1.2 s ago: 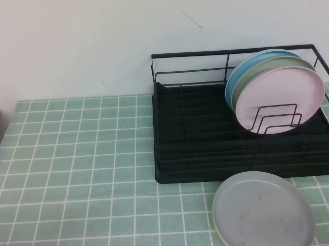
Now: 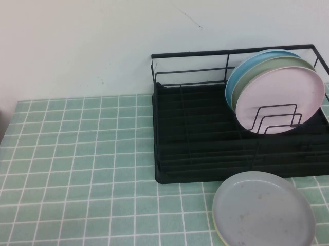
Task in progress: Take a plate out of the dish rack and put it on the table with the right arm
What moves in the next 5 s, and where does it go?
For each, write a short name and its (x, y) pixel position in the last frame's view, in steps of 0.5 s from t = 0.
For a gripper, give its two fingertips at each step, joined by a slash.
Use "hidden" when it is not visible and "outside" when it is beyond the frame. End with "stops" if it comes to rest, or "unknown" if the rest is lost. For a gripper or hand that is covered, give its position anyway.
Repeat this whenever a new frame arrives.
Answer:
pink plate: (280, 100) (280, 100) (280, 100) (280, 100) (280, 100) (280, 100) (280, 100) (283, 81) (304, 65) (313, 111) (282, 177)
robot's right gripper: outside outside outside outside (316, 80)/(325, 65) (301, 78)/(308, 61) (296, 81)/(301, 65) (296, 75)/(299, 67) outside outside (318, 198)/(323, 198)

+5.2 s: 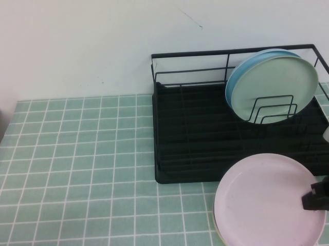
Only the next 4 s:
pink plate: (270, 203) (269, 202) (268, 209) (265, 211) stops
robot's right gripper: (310, 197)/(315, 197) (307, 196)/(312, 196) (303, 196)/(322, 196) (328, 192)/outside outside outside outside outside outside

